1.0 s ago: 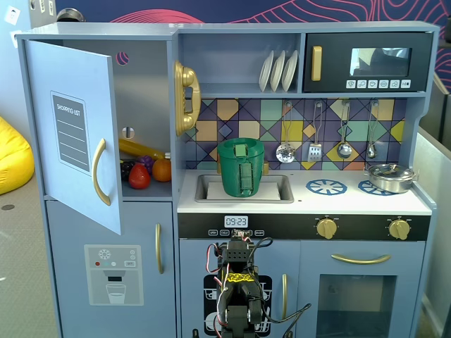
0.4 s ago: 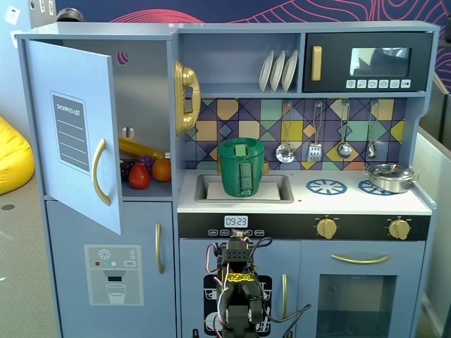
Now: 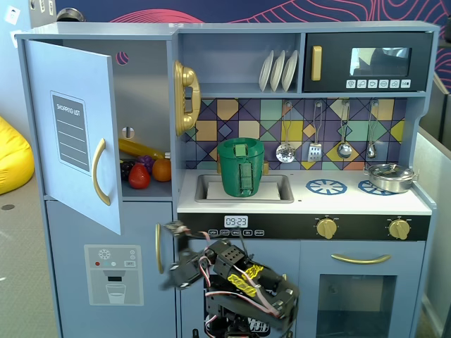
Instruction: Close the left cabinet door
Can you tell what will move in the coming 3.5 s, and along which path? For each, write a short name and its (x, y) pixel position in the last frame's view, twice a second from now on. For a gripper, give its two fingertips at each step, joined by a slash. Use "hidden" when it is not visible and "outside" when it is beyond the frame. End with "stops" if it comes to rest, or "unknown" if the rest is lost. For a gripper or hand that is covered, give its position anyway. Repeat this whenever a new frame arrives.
blue cabinet door with shopping list: (75, 134) (75, 134) (75, 134) (80, 132) (91, 127) (101, 118) stops
black robot gripper: (159, 287)/(166, 280) (87, 269)/(88, 257) (49, 248)/(52, 238) (64, 234)/(68, 223) (94, 210)/(100, 200) (128, 184)/(130, 182) (133, 199)/(141, 190) (200, 246)/(203, 238)

